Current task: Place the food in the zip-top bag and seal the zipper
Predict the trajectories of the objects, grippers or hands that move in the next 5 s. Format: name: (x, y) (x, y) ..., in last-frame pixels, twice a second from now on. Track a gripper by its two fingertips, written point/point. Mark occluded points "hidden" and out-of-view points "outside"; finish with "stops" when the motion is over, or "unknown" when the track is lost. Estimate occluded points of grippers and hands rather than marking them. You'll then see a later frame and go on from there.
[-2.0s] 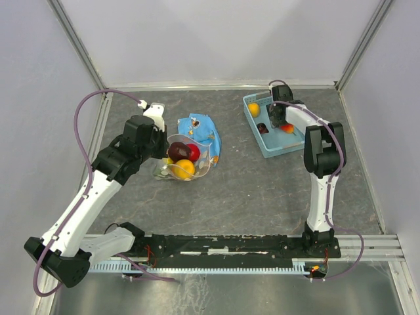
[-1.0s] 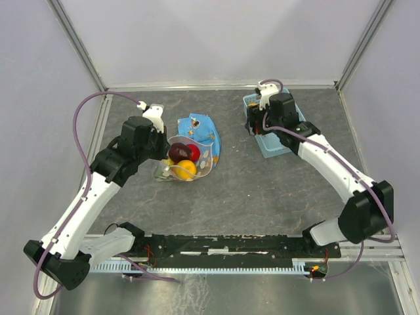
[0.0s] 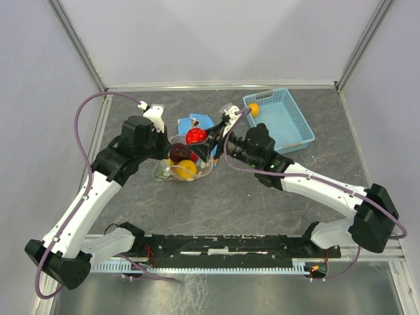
shiny red-orange fruit: (196, 137) (188, 147) (189, 150) (192, 148) (196, 150) (199, 151) (200, 150) (200, 150) (201, 154) (200, 158) (200, 158)
robot's right gripper: (187, 145)/(198, 134) (181, 157)/(191, 145) (183, 158)/(192, 145) (185, 155)/(196, 141) (188, 154)/(201, 139) (205, 148)/(219, 139) (212, 155)/(218, 152) (216, 146)/(216, 146) (218, 149)/(221, 147) (225, 140)/(235, 134) (254, 121)/(267, 119)

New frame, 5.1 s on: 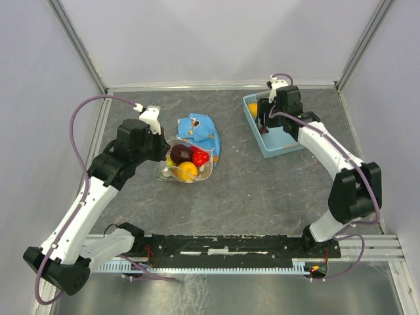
robot's right gripper: (256, 120)/(270, 119) (259, 115)/(272, 116) (255, 123)/(269, 125) (258, 127)/(272, 128) (260, 129)/(273, 130) (260, 132)/(276, 133) (260, 134)/(275, 134) (260, 136)/(274, 134) (259, 134)/(272, 132) (261, 137)/(274, 136) (256, 129)/(270, 127)

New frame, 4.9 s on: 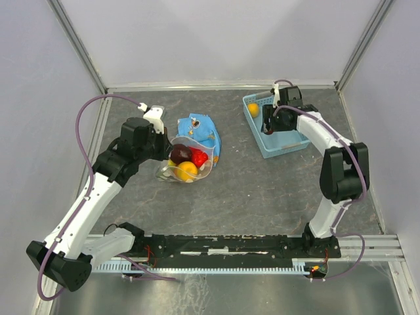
small dark red fruit: (268, 130) (237, 134) (206, 156) (191, 164) (183, 164) hidden hidden hidden hidden hidden hidden
robot's right gripper: (262, 130)/(276, 129) (234, 133)/(248, 127) (201, 154)/(213, 144) (183, 161)/(195, 152) (176, 163)/(188, 156) (172, 166)/(186, 157) (177, 164)/(191, 154) (208, 143)/(223, 132) (246, 119)/(264, 114) (257, 110)/(273, 111) (249, 105)/(263, 107)

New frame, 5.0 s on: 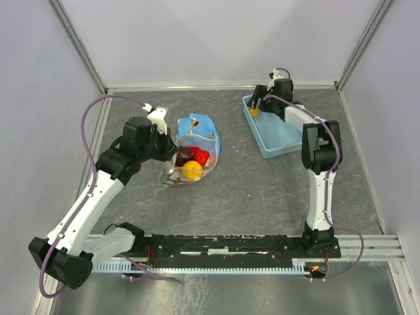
small orange fruit: (253, 110) (255, 112) (259, 117) (265, 116) (244, 124) (220, 135) (195, 151) (187, 157) (184, 160) stops
robot's right gripper: (249, 105)/(262, 107) (248, 109)/(260, 112) (253, 114)/(265, 117) (260, 112)/(273, 115) (240, 121)/(253, 120) (215, 138)/(227, 132) (189, 156)/(201, 147) (180, 161)/(193, 151) (176, 162)/(189, 152) (194, 150)/(209, 139) (210, 149)/(221, 143)

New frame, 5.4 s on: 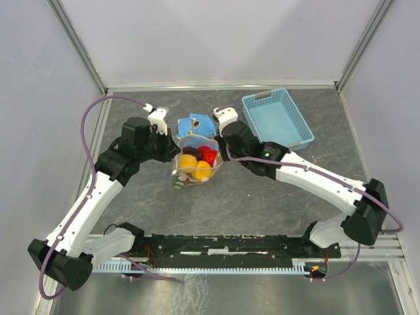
clear dotted zip-top bag: (196, 161) (220, 163) (233, 167) (235, 167) (234, 167) (234, 167) (231, 170) (230, 172) (227, 173) stops
shiny red-orange fruit: (209, 156) (236, 159) (249, 165) (249, 166) (248, 165) (247, 165) (247, 174) (246, 180) (243, 182) stops
small orange fruit: (188, 163) (209, 168) (223, 173) (224, 173) (223, 174) (222, 173) (217, 174) (215, 174) (213, 174) stops
large orange: (201, 171) (226, 175) (239, 180) (240, 180) (239, 180) (238, 180) (233, 183) (228, 185) (225, 186) stops
large dark purple fruit: (191, 155) (219, 158) (232, 162) (232, 162) (230, 162) (230, 162) (229, 166) (229, 168) stops
red round fruit: (203, 154) (233, 158) (246, 163) (246, 163) (245, 162) (245, 163) (244, 171) (243, 175) hidden hidden hidden
robot's left gripper: (180, 150)/(180, 150) (206, 156)/(206, 156) (209, 149)/(218, 152) (190, 164)/(204, 171) (201, 174)/(212, 185) (209, 175)/(215, 182) (208, 169)/(208, 169) (206, 169)/(206, 169) (204, 169)/(204, 169) stops
robot's right gripper: (221, 145)/(221, 145) (246, 143)/(246, 143) (258, 153)/(258, 153) (258, 153)/(258, 153) (254, 152)/(254, 152) (253, 152)/(253, 152) (258, 152)/(258, 152) (256, 160)/(264, 157) (238, 174)/(250, 160) (232, 188)/(239, 173) (230, 191)/(236, 176)

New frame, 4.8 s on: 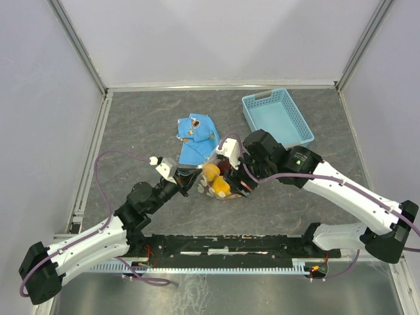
robot's left gripper: (201, 168)/(201, 168) (201, 167)/(201, 167) (200, 168)/(200, 168) (200, 168)/(200, 168) (200, 168)/(200, 168) (200, 168)/(200, 168) (198, 164)/(206, 173) (205, 168)/(210, 174) (206, 170)/(206, 170) stops
robot's right gripper: (230, 191)/(236, 175) (235, 180)/(237, 175) (237, 169)/(238, 168) (231, 181)/(234, 171) (229, 180)/(229, 178) (231, 171)/(231, 171) (231, 173)/(231, 173) (231, 176)/(231, 176) (230, 173)/(231, 172) (217, 179)/(218, 162) (200, 173)/(198, 161)

